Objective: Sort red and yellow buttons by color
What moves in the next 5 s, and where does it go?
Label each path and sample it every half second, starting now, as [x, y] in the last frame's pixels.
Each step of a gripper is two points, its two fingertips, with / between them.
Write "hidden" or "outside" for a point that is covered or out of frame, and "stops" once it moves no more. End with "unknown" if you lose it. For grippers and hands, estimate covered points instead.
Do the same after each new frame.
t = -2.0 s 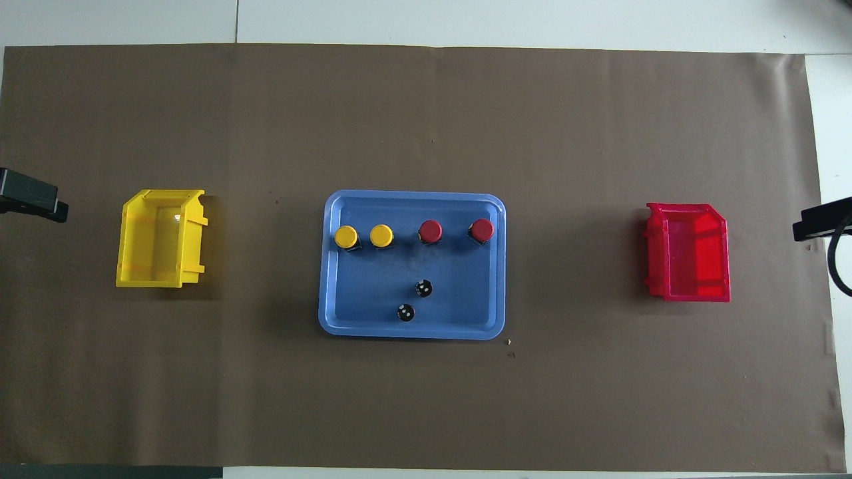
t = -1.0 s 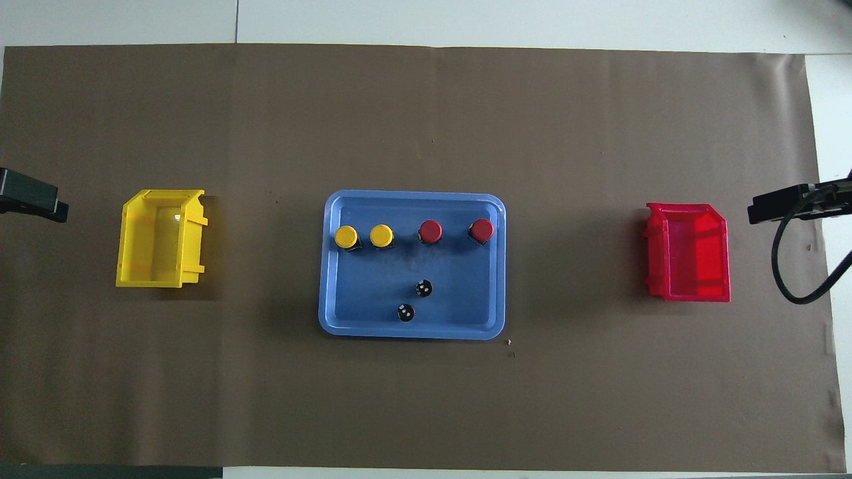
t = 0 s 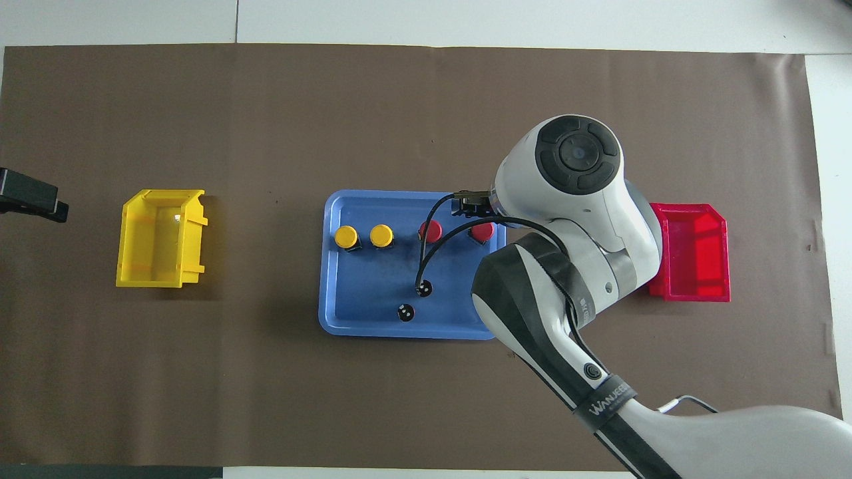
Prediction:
red push button: [481, 230] [481, 230] [481, 230] hidden hidden hidden hidden hidden [699, 259] [694, 268] [694, 269]
robot's left gripper: [57, 212]/outside [58, 227]/outside [61, 234]/outside [62, 234]/outside [61, 235]/outside [83, 229]/[10, 230] [307, 230]/[254, 239] [351, 227]/[310, 237] [359, 229]/[320, 238] [357, 235]/[336, 240] [342, 230]/[320, 236]
robot's right gripper: [525, 211]/[471, 210] [509, 219]/[466, 219] [501, 218]/[467, 219] [498, 223]/[465, 224] [494, 228]/[470, 230] [524, 211]/[503, 213] [662, 219]/[640, 224] [722, 240]/[701, 246] [716, 252]/[695, 258] [706, 263]/[687, 268] [708, 266]/[684, 272]

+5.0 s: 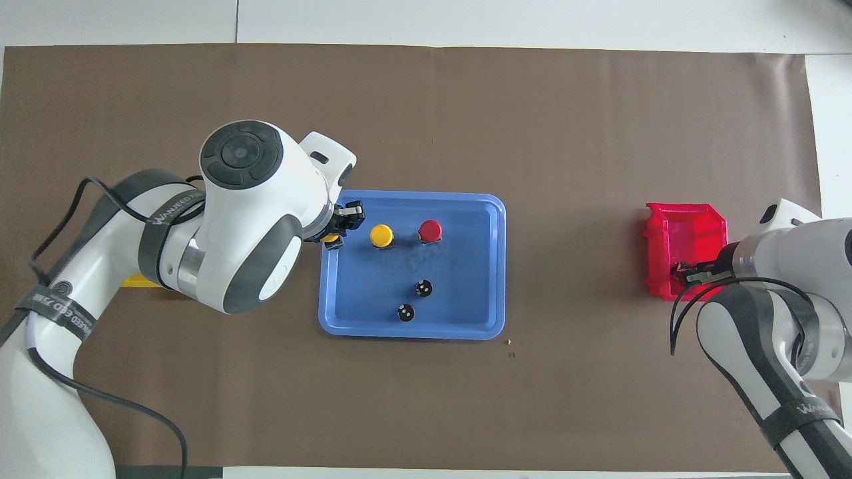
red push button: [430, 232] [430, 232] [430, 232] [430, 232] [430, 232] hidden hidden hidden hidden [696, 226] [689, 236]
yellow push button: [332, 238] [192, 217] [142, 227] [158, 253] [158, 253] [158, 253] [158, 253] hidden hidden [158, 253] [158, 253]
robot's left gripper: [339, 229]/[316, 234] [192, 209]/[166, 209] [138, 223]/[115, 222] [167, 252]/[146, 252] [172, 255]/[139, 253] [123, 226]/[71, 225] [58, 209]/outside [224, 202]/[165, 205] [372, 221]/[322, 232] [406, 239]/[359, 249] [399, 233]/[366, 241]
robot's right gripper: [709, 265]/[684, 272] [731, 252]/[695, 262] [659, 191]/[603, 202] [486, 201]/[432, 204] [456, 207]/[409, 209] [448, 223]/[408, 226] [442, 227]/[422, 229] [532, 192]/[508, 196] [694, 209]/[672, 217] [709, 216]/[688, 225] [704, 226]/[684, 233]

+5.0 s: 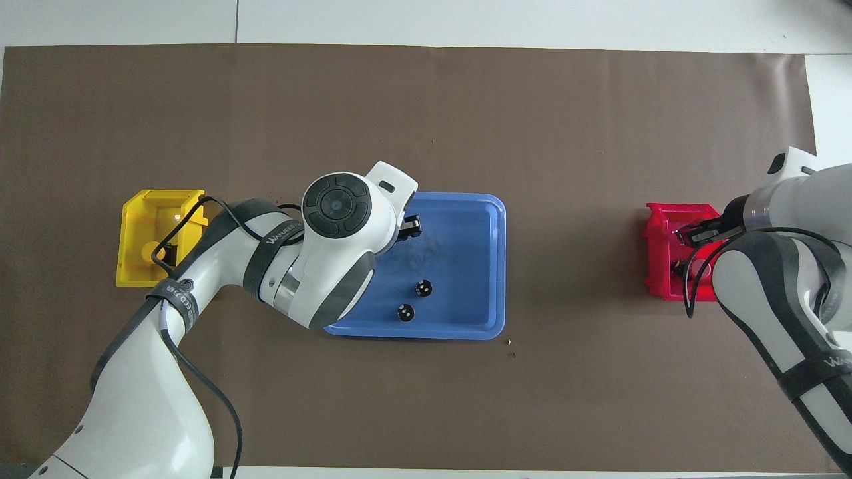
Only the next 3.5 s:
yellow push button: hidden hidden [198, 176] [168, 189] [159, 209] stops
robot's left gripper: [400, 233]/[365, 242] [390, 229]/[369, 234] [249, 177]/[223, 181] [148, 181]/[125, 182] [160, 209]/[138, 211] [166, 215]/[145, 217] [168, 209]/[133, 213] [139, 190]/[81, 189]
robot's right gripper: [705, 225]/[685, 232] [696, 231]/[676, 238] [692, 235]/[673, 242] [699, 234]/[673, 245] [729, 227]/[685, 245] [804, 202]/[742, 216] [846, 211]/[778, 221] outside/[784, 234]

